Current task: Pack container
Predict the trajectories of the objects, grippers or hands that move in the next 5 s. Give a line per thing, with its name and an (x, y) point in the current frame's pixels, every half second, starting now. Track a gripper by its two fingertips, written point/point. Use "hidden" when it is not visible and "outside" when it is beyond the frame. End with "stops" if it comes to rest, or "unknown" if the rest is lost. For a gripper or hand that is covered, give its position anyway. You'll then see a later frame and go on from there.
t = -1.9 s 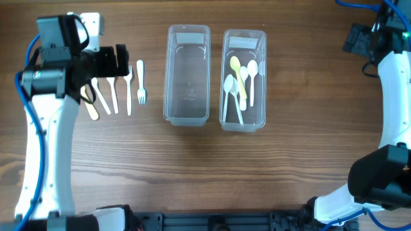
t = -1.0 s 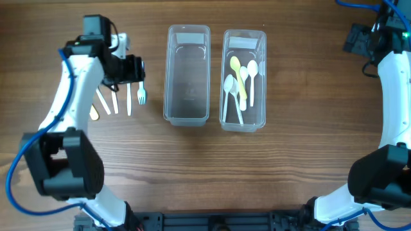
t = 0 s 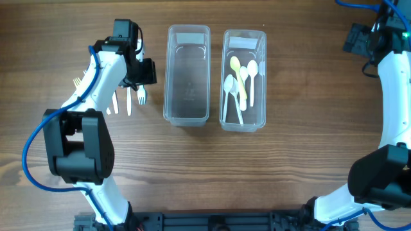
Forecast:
light blue plastic fork: (141, 83) (141, 83) (141, 83) (141, 83) (141, 83) (141, 83) (143, 97) (142, 94) (140, 87) (154, 63) (182, 63)
robot's left gripper: (135, 79)/(154, 77) (132, 77)/(157, 74) (137, 77)/(149, 76) (133, 84)/(144, 82) (133, 87)/(147, 83) (135, 88)/(149, 85) (140, 90)/(145, 89) (142, 89)/(144, 88) (139, 73)/(139, 73) (154, 45)/(154, 45) (189, 46)/(190, 46)

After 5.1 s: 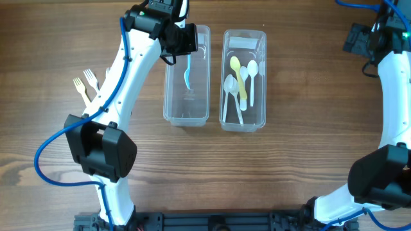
light blue plastic fork: (188, 64) (181, 76) (176, 84) stops
white plastic fork: hidden hidden (128, 89) (128, 89) (128, 89) (129, 89) (129, 89) (130, 86) (127, 70) (167, 65) (192, 71)
robot's left gripper: (188, 46)/(189, 46) (174, 46)/(197, 44) (118, 51)/(137, 45) (120, 78)/(138, 73) (118, 80)/(136, 75) (122, 80)/(140, 78) (129, 80)/(136, 80) (132, 81)/(133, 81) (126, 60)/(127, 60) (169, 47)/(170, 47) (194, 63)/(194, 63)

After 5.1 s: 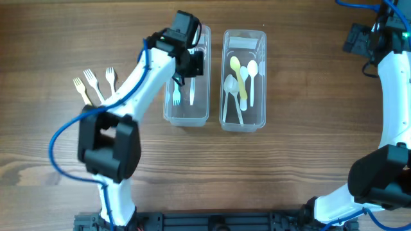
white plastic fork: (193, 76) (191, 90) stops
white plastic fork: (112, 89) (112, 89) (112, 89) (112, 89) (112, 89) (112, 89) (112, 89) (115, 89) (116, 90) (118, 66) (150, 70)
robot's left gripper: (194, 68)/(194, 68) (187, 72)/(201, 72) (128, 45)/(143, 42) (97, 70)/(111, 64) (106, 83)/(118, 78) (106, 86)/(119, 81) (107, 82)/(122, 79) (115, 84)/(118, 84) (117, 88)/(117, 88) (119, 62)/(120, 62) (177, 61)/(177, 61)

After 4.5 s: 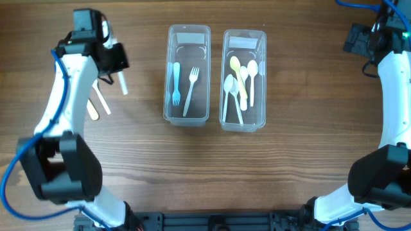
white plastic fork: (118, 66) (150, 70) (182, 74) (185, 81) (187, 89) (189, 96) stops
white plastic fork: (97, 90) (97, 90) (97, 90) (97, 90) (97, 90) (97, 90) (97, 90) (100, 90) (102, 71) (138, 56) (179, 63)
robot's left gripper: (119, 62)/(120, 62) (177, 61)/(177, 61) (189, 66)/(197, 66) (184, 62)/(195, 62) (115, 64)/(125, 60) (81, 81)/(91, 73) (93, 91)/(101, 85) (99, 86)/(99, 85) (96, 76)/(97, 75) (142, 46)/(142, 46) (185, 57)/(185, 57)

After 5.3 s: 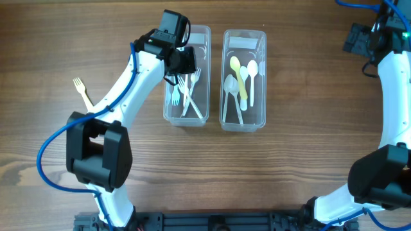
pale yellow plastic fork: (86, 99) (86, 99) (86, 99) (86, 99) (86, 99) (86, 98) (87, 98) (90, 101) (118, 58) (172, 65) (195, 76)
robot's left gripper: (182, 65)/(193, 63) (166, 58)/(180, 56) (86, 76)/(102, 67) (65, 91)/(71, 86) (72, 96)/(80, 88) (80, 98)/(89, 91) (86, 97)/(89, 94) (89, 98)/(90, 97) (120, 54)/(121, 54) (176, 62)/(180, 62) (178, 74)/(190, 74)

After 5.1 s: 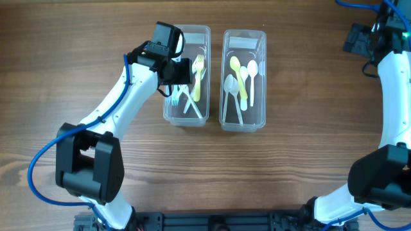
robot's left gripper: (177, 73)/(192, 73) (149, 43)/(180, 40) (104, 40)/(139, 31) stops
robot's right gripper: (357, 40)/(395, 50) (357, 40)/(395, 50) (357, 40)/(395, 50) (357, 40)/(395, 50) (357, 40)/(395, 50) (383, 18)/outside outside (368, 101)/(409, 113) (318, 107)/(348, 113) (305, 114)/(338, 116) (296, 118)/(331, 116)

